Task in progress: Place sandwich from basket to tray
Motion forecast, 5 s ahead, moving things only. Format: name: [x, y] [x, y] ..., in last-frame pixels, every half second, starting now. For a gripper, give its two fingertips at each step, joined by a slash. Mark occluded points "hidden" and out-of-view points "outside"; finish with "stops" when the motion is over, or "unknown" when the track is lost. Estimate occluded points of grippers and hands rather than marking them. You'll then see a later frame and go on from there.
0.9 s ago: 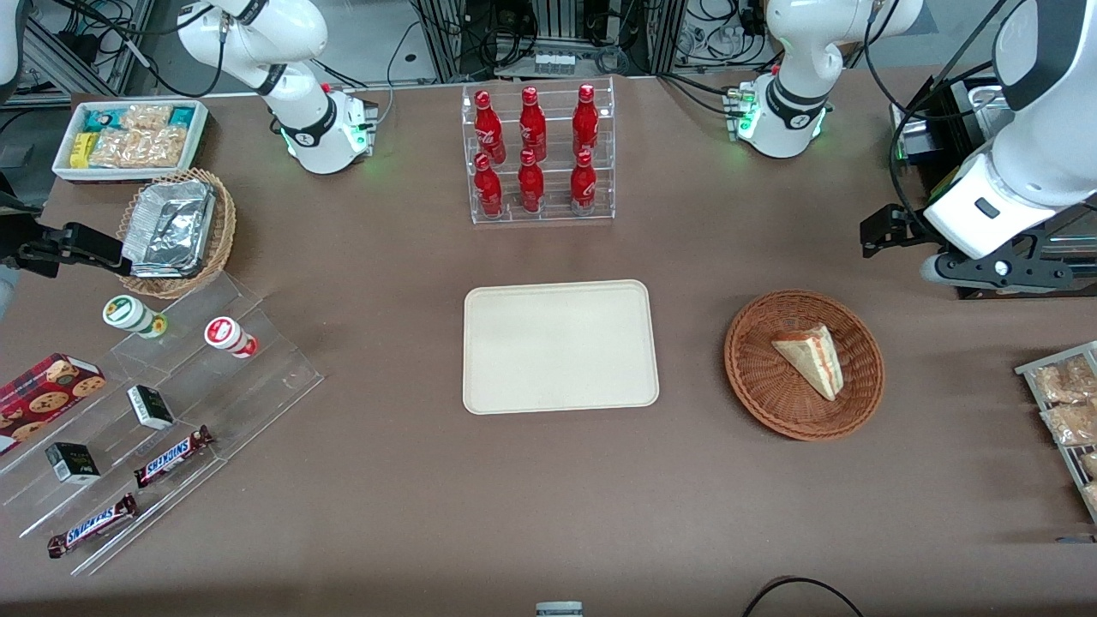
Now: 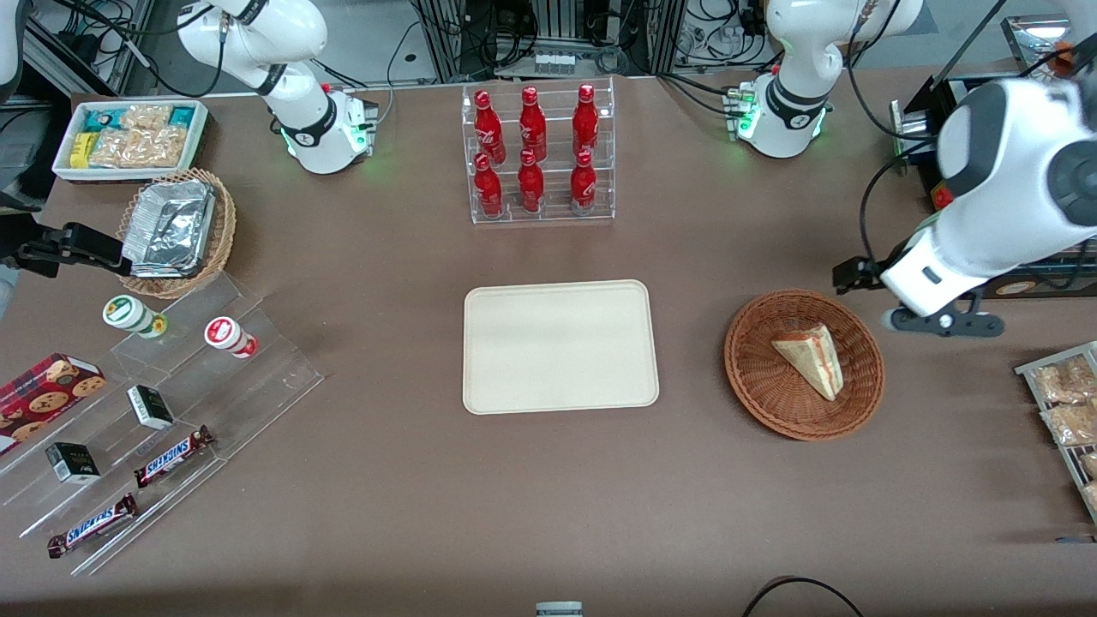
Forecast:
triangular sandwich: [812, 360] [812, 360] [812, 360] [812, 360] [812, 360] [812, 360] [798, 354] [779, 346] [736, 342] [667, 344] [598, 347]
gripper: [839, 291]/[899, 295] [815, 318]/[868, 319] [817, 344]/[856, 320] [813, 359]/[839, 325] [804, 358]/[831, 325] [798, 359]/[823, 326] [804, 351]/[815, 339] [816, 332]/[823, 327] [716, 318]/[725, 316] [616, 327]/[625, 324] [558, 322]/[566, 319]

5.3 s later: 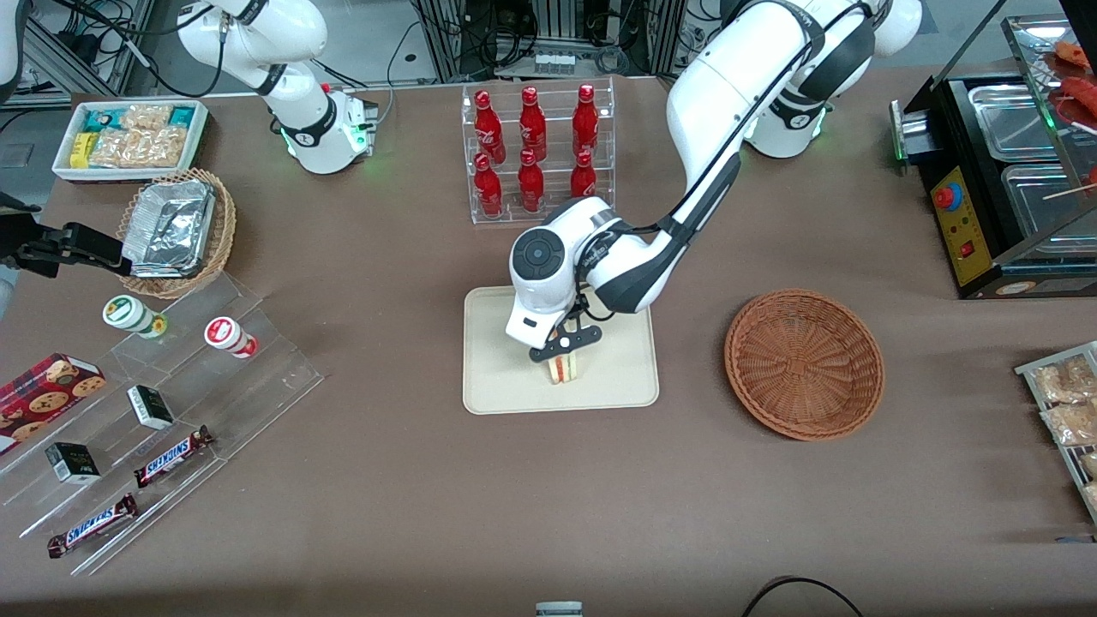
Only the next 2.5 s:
gripper: [552, 327]/[559, 324] [549, 331]/[564, 325] [529, 333]/[573, 316] [566, 318]/[615, 299] [677, 336]/[734, 321] [783, 297]/[845, 294]

